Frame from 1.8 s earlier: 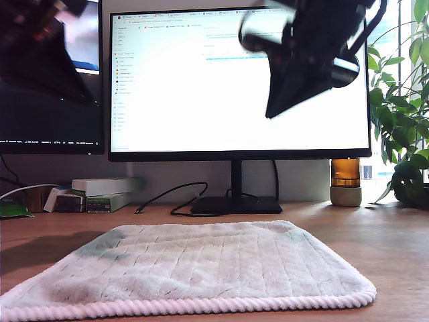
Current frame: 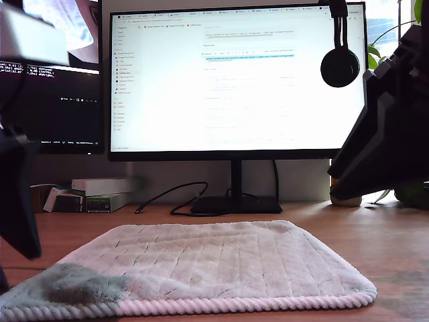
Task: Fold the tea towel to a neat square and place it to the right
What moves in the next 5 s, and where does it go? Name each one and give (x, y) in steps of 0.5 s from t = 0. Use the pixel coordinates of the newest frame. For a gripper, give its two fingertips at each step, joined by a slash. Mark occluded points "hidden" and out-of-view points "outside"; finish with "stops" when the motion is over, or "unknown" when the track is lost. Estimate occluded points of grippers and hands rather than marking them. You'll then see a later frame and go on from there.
pale pink tea towel: (198, 267) (198, 267) (198, 268) (199, 269) (200, 269) (208, 268) (218, 267) (218, 267) (213, 262) (208, 257) (202, 253)
left gripper: (8, 294)/(35, 257) (22, 314)/(46, 282) (26, 314)/(46, 289) (23, 301)/(39, 284) (19, 288)/(31, 279) (43, 259)/(52, 250) (74, 225)/(81, 215) (84, 219)/(92, 208) (83, 206)/(90, 194) (81, 192)/(88, 181) (75, 185)/(82, 173)
right gripper: (332, 195)/(329, 172) (329, 192)/(326, 169) (323, 202)/(319, 177) (316, 221)/(309, 194) (308, 240)/(298, 210) (238, 228)/(230, 207) (151, 207)/(146, 200) (117, 240)/(123, 225) (139, 268)/(150, 246) (162, 296)/(176, 267) (193, 310)/(208, 278)

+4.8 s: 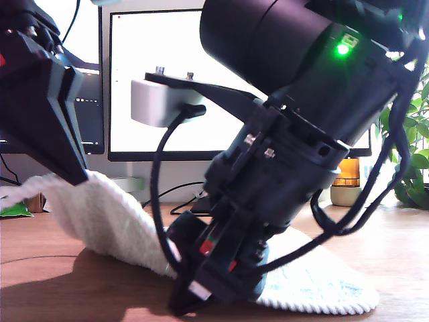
pale pink tea towel: (204, 254) (198, 251) (194, 250) (195, 251) (196, 253) (192, 251) (182, 248) (190, 265) (204, 283) (204, 281) (199, 262)
left gripper: (80, 184)/(86, 172) (68, 187)/(75, 175) (71, 191)/(78, 180) (71, 191)/(78, 180) (66, 193)/(74, 182) (55, 199)/(63, 188) (32, 209)/(41, 198) (0, 231)/(7, 219) (0, 258)/(0, 244) (9, 246)/(10, 233) (53, 200)/(59, 189)
right gripper: (176, 313)/(192, 279) (220, 307)/(232, 276) (286, 309)/(291, 278) (333, 315)/(333, 286) (333, 311)/(332, 293) (338, 305)/(336, 291) (354, 281)/(350, 269) (394, 294)/(389, 279) (428, 294)/(428, 276) (415, 277)/(414, 260) (344, 224)/(341, 213)

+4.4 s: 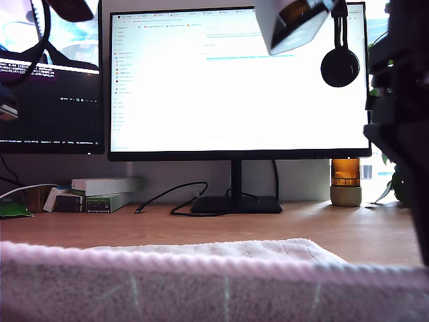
pale pink tea towel: (204, 284) (200, 266) (194, 258) (189, 258) (186, 256) (194, 268) stops
left gripper: (0, 255)/(0, 241) (44, 209)/(49, 198) (76, 194)/(82, 184) (89, 198)/(95, 188) (95, 202)/(100, 193) (96, 201)/(103, 187) (93, 165)/(98, 157) (107, 121)/(113, 117) (94, 100)/(99, 95) (88, 125)/(93, 119) (87, 180)/(92, 173)
right gripper: (428, 287)/(428, 270) (358, 234)/(356, 222) (316, 217)/(313, 208) (303, 226)/(301, 217) (297, 236)/(295, 229) (292, 238)/(289, 231) (273, 194)/(269, 190) (252, 180)/(249, 176) (273, 145)/(270, 142) (287, 142)/(284, 138) (298, 159)/(294, 154)

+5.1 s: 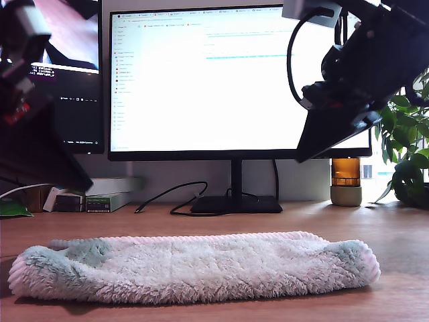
pale pink tea towel: (194, 268) (194, 268) (194, 268) (197, 268) (213, 262) (225, 262) (231, 265) (234, 268) (228, 270) (218, 270) (207, 271)
left gripper: (86, 191)/(92, 184) (81, 239)/(88, 231) (67, 272)/(73, 264) (69, 274)/(74, 266) (89, 262)/(95, 256) (105, 252)/(109, 247) (121, 248)/(125, 243) (147, 241)/(151, 236) (163, 235)/(167, 231) (174, 231)/(178, 227) (185, 227)/(189, 223)
right gripper: (300, 162)/(296, 158) (288, 211)/(283, 206) (286, 246)/(282, 240) (298, 251)/(294, 246) (310, 252)/(306, 246) (322, 257)/(318, 251) (305, 265)/(301, 258) (301, 273)/(296, 266) (290, 280)/(285, 273) (274, 286)/(268, 279) (259, 293)/(252, 285)

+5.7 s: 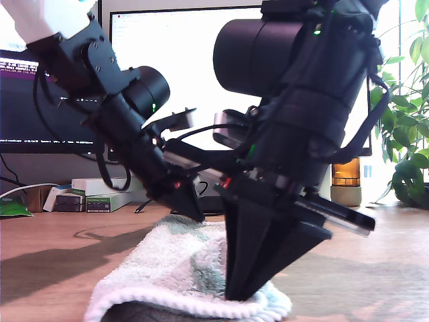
pale pink tea towel: (192, 271) (193, 271) (194, 271) (195, 272) (195, 273) (199, 274) (200, 273) stops
left gripper: (200, 222)/(204, 218) (195, 220)/(199, 215) (190, 217)/(195, 213) (192, 227)/(196, 223) (192, 241)/(196, 237) (193, 241)/(197, 237) (195, 240)/(199, 236) (191, 205)/(195, 201) (185, 146)/(188, 142) (157, 125)/(161, 121) (116, 107)/(121, 98)
right gripper: (237, 301)/(229, 294) (238, 258)/(231, 251) (239, 215)/(233, 209) (229, 247)/(223, 240) (235, 281)/(228, 274) (247, 294)/(239, 288) (256, 295)/(249, 289) (256, 255)/(249, 248) (251, 189)/(245, 182) (273, 164)/(268, 158) (312, 158)/(307, 150)

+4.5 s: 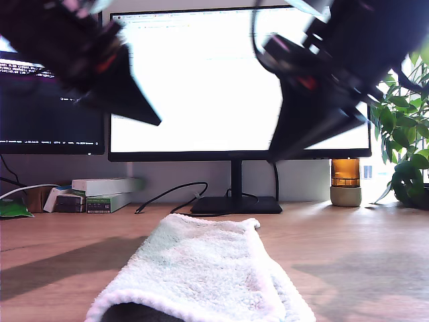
pale pink tea towel: (201, 271) (201, 271) (201, 271) (201, 271) (201, 271) (201, 271) (204, 271) (210, 264) (221, 243) (224, 238) (222, 242)
left gripper: (157, 125)/(161, 121) (116, 107)/(121, 98) (87, 179)/(118, 155) (59, 250)/(114, 212) (30, 321)/(111, 269) (53, 321)/(130, 286) (93, 314)/(129, 288) (135, 277)/(139, 255) (172, 202)/(171, 174) (180, 177)/(177, 147) (170, 186)/(167, 154)
right gripper: (273, 164)/(268, 158) (312, 158)/(307, 150) (316, 159)/(310, 151) (319, 160)/(313, 152) (322, 161)/(316, 152) (324, 163)/(318, 154) (312, 159)/(306, 150) (290, 172)/(284, 162) (258, 212)/(252, 202) (251, 246)/(245, 235) (260, 277)/(254, 265)

